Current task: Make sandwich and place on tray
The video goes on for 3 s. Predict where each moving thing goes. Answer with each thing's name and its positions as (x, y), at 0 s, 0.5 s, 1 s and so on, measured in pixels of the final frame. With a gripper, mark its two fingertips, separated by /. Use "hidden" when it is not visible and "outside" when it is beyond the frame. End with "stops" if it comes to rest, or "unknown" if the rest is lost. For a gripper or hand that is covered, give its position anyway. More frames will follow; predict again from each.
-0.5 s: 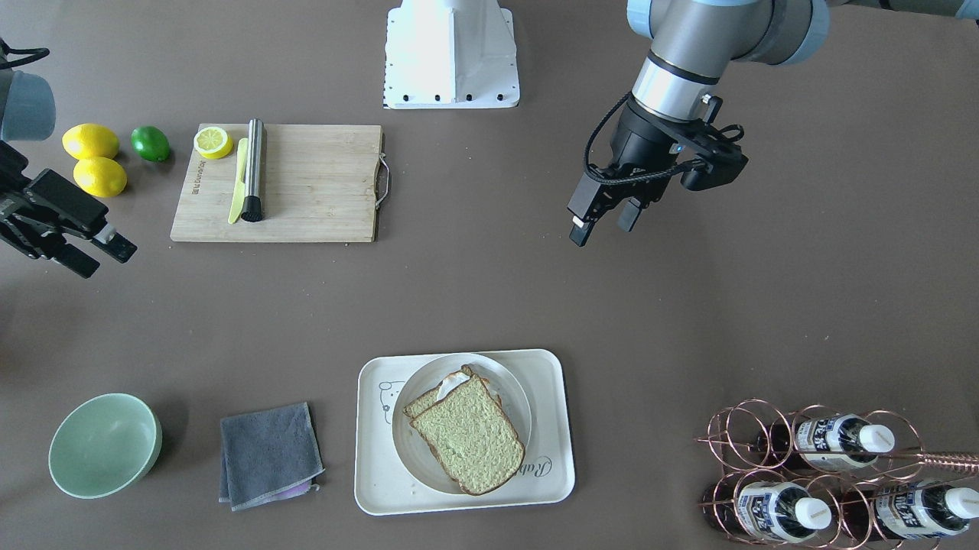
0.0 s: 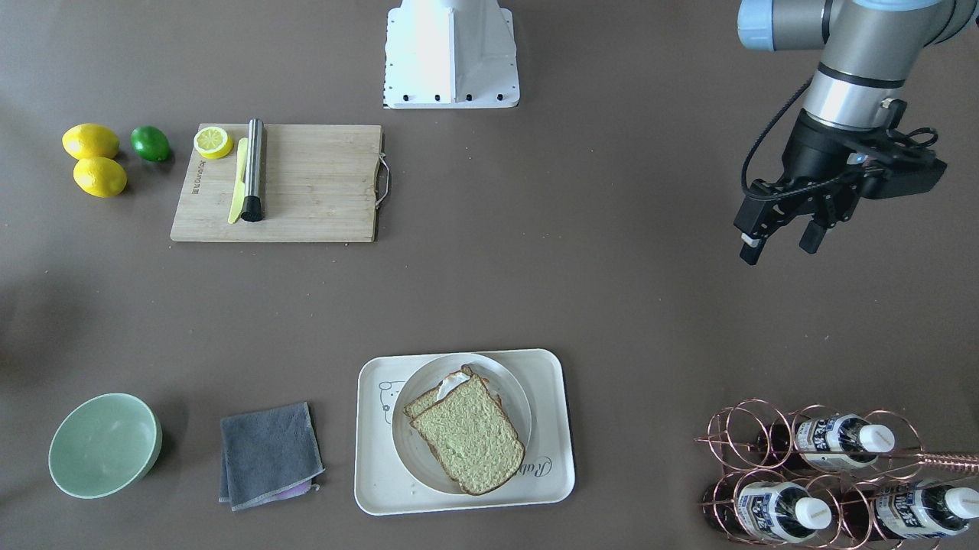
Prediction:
robot's left gripper: (811, 251)/(755, 260) (970, 226)/(902, 234) outside outside outside outside outside

